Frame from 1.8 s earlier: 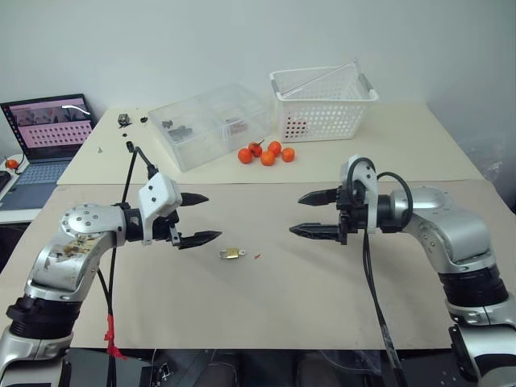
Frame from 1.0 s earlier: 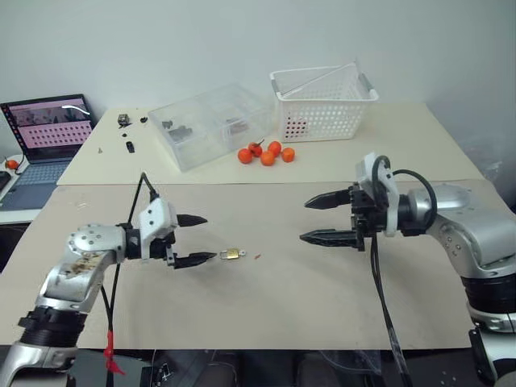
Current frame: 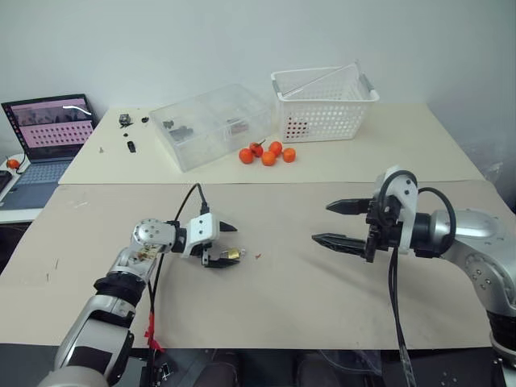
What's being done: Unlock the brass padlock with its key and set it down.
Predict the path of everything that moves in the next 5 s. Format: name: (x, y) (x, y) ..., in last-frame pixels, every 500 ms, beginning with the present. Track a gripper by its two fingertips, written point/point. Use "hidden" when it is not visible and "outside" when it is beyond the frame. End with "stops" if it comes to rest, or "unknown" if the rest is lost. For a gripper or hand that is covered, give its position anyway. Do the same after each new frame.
brass padlock: (231, 253) (231, 252) (234, 245) (262, 210) (277, 217) (280, 222) (281, 225) stops
small silver key: (242, 252) (242, 251) (245, 244) (273, 211) (289, 219) (292, 224) (292, 227) (292, 227) (292, 228) (292, 227) (288, 228)
left gripper: (238, 231)/(240, 261) (238, 239)/(240, 258) (242, 239)/(243, 250) (270, 206)/(271, 218) (285, 213)/(285, 225) (289, 218)/(288, 230) (289, 222)/(289, 234) (289, 222)/(288, 233) (289, 222)/(287, 234) (290, 220)/(288, 232) (286, 223)/(284, 234)
right gripper: (326, 208)/(311, 236) (327, 207)/(312, 235) (327, 206)/(312, 235) (320, 202)/(309, 238) (303, 195)/(294, 235) (298, 210)/(293, 236) (295, 218)/(293, 235) (293, 223)/(292, 231) (291, 226)/(291, 230) (290, 225)/(289, 229) (291, 222)/(289, 234)

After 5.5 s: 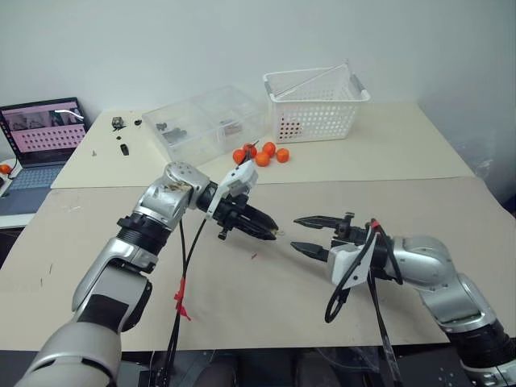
brass padlock: (271, 231) (270, 238) (271, 245) (273, 248) (277, 245) (281, 242) (282, 242) (283, 242) (283, 241) (279, 238) (278, 235)
small silver key: (281, 233) (280, 241) (282, 249) (284, 251) (288, 249) (292, 247) (293, 246) (293, 246) (293, 245) (291, 241) (290, 238)
left gripper: (278, 228)/(277, 239) (278, 236)/(275, 247) (279, 244)/(276, 255) (281, 246)/(277, 258) (285, 244)/(281, 255) (289, 242)/(285, 253) (290, 241)/(286, 252) (291, 240)/(287, 252) (291, 239)/(287, 251) (296, 234)/(287, 254) (292, 207)/(283, 234)
right gripper: (293, 221)/(290, 244) (288, 222)/(284, 245) (284, 225)/(281, 248) (285, 229)/(283, 252) (285, 229)/(283, 252) (285, 230)/(283, 252) (286, 233)/(283, 250) (286, 236)/(284, 249) (285, 237)/(283, 248) (283, 235)/(281, 245) (285, 232)/(283, 241)

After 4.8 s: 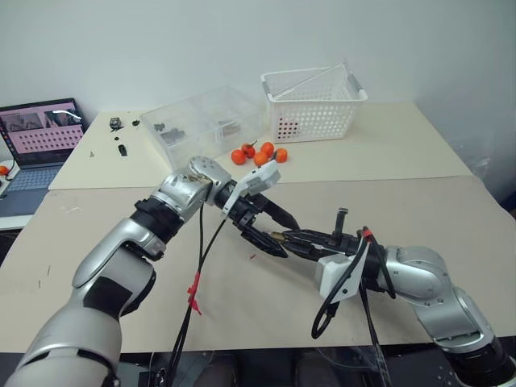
brass padlock: (275, 235) (281, 234) (286, 220) (281, 218) (277, 215) (276, 211) (278, 214) (262, 225) (256, 240) (258, 243) (261, 244)
small silver key: (288, 239) (294, 236) (300, 224) (296, 221) (292, 216) (292, 212) (293, 214) (275, 224) (268, 238) (270, 242) (272, 244)
left gripper: (300, 229)/(288, 257) (281, 173)/(276, 198) (268, 207)/(267, 210) (272, 209)/(271, 212) (275, 212)/(275, 216) (273, 213)/(272, 218) (251, 207)/(253, 222) (237, 198)/(240, 231) (235, 210)/(238, 245) stops
right gripper: (281, 233)/(280, 243) (289, 231)/(288, 239) (293, 217)/(291, 227) (289, 214)/(287, 223) (286, 210)/(284, 219) (285, 206)/(283, 216) (286, 208)/(284, 218) (269, 220)/(269, 228) (261, 234)/(262, 242) (268, 233)/(270, 244) (296, 221)/(301, 249)

